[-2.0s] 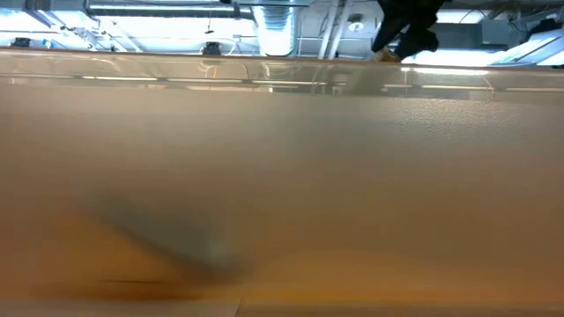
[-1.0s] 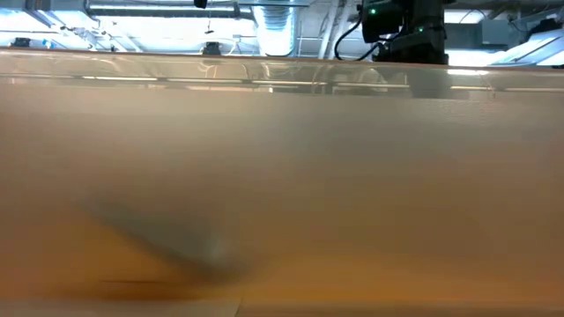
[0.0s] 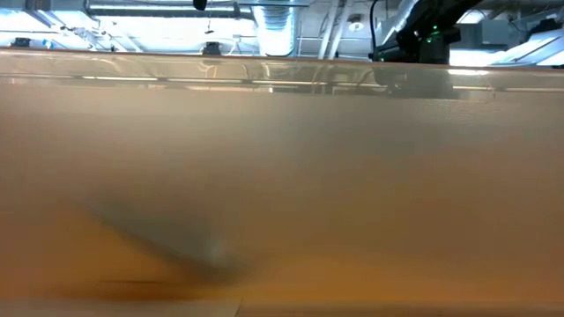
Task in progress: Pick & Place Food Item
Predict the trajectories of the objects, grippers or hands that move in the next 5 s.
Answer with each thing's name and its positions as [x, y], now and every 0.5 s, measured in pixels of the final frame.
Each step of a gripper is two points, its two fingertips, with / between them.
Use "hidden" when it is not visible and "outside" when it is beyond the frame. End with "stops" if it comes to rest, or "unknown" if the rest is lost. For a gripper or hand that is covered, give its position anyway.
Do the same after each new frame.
right gripper: [384, 154]/[410, 157] [378, 154]/[414, 157] [382, 149]/[431, 151] [429, 122]/[476, 125] [460, 93]/[498, 96] [490, 65]/[521, 68] [509, 48]/[534, 51] outside outside outside outside

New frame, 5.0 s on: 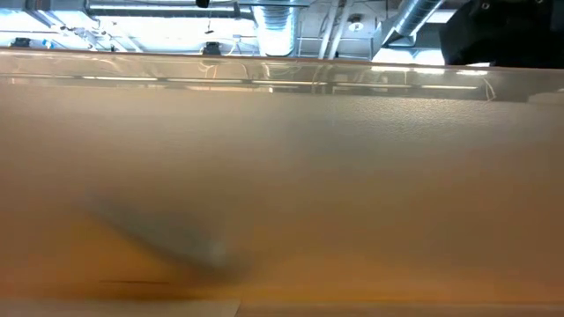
food can: hidden hidden hidden hidden [500, 24] [452, 42] hidden hidden hidden hidden hidden
right gripper: outside outside outside outside [470, 7]/[532, 9] [438, 36]/[475, 35] [413, 87]/[438, 85] [400, 118]/[430, 119] [383, 137]/[414, 139] [386, 139]/[416, 141] [387, 141]/[418, 143]

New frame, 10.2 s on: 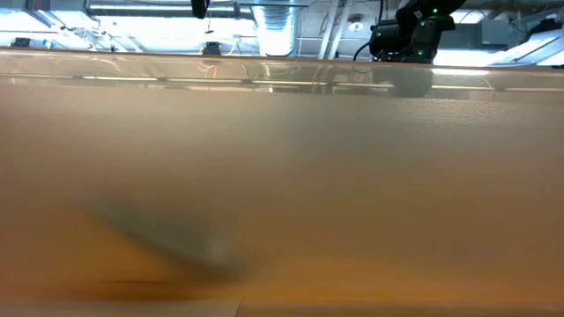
right gripper: [379, 144]/[425, 146] [398, 102]/[422, 102] outside [467, 6]/[487, 11] outside outside outside outside outside outside outside

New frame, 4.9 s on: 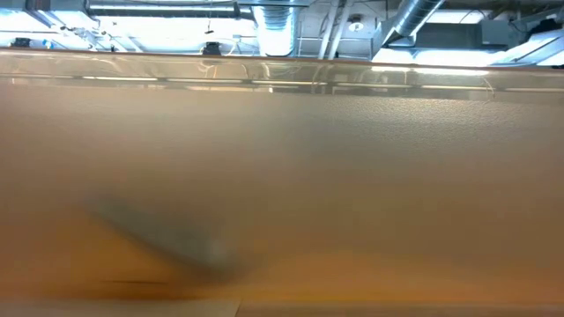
black spoon with green handle: hidden hidden hidden hidden [370, 32] [314, 61] [278, 88] [243, 142] [224, 221] [262, 229] [262, 229]
right gripper: outside outside outside [415, 40]/[447, 48] [318, 70]/[347, 73] [276, 100]/[307, 103] [271, 129]/[304, 132] [267, 134]/[309, 137] [278, 94]/[324, 102] [306, 35]/[333, 50] outside

